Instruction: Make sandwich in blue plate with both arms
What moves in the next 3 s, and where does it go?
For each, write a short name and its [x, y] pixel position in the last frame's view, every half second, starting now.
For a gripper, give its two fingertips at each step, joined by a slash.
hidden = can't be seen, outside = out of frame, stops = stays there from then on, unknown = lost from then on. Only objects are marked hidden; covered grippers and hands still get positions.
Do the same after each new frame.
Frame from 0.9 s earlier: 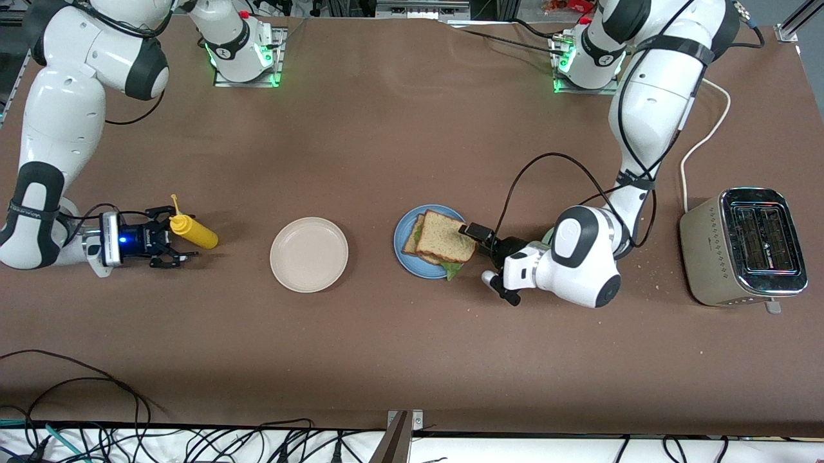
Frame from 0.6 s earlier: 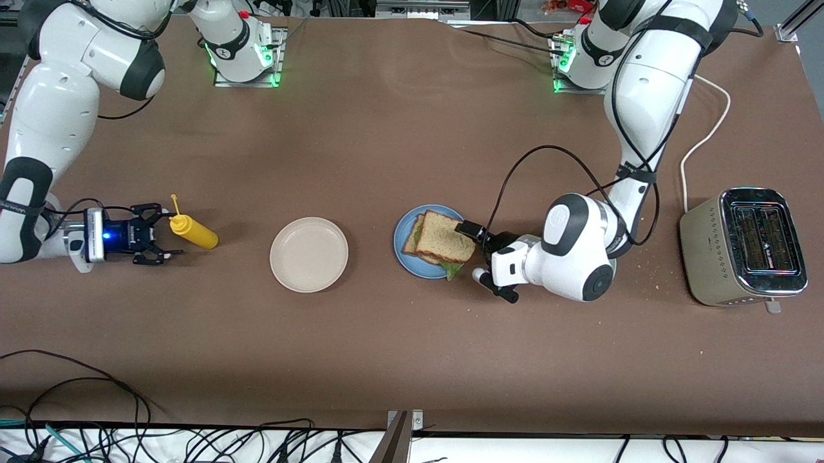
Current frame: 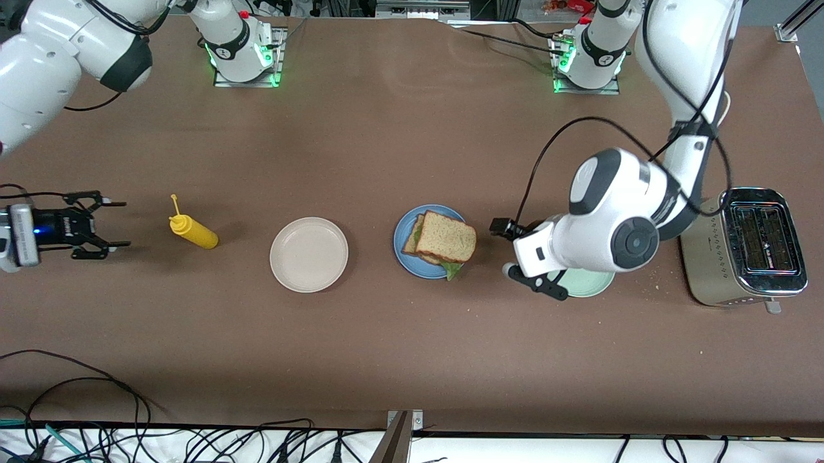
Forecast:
robot's left gripper: [494, 230]/[528, 247] [567, 195]/[612, 212] [644, 158]/[694, 166] [653, 149]/[704, 153] stops
robot's right gripper: [132, 241]/[128, 205] [115, 230]/[105, 193] [193, 249]/[179, 216] [190, 248]/[178, 215] [164, 213]/[178, 189] [91, 194]/[130, 181] [107, 197]/[151, 192]

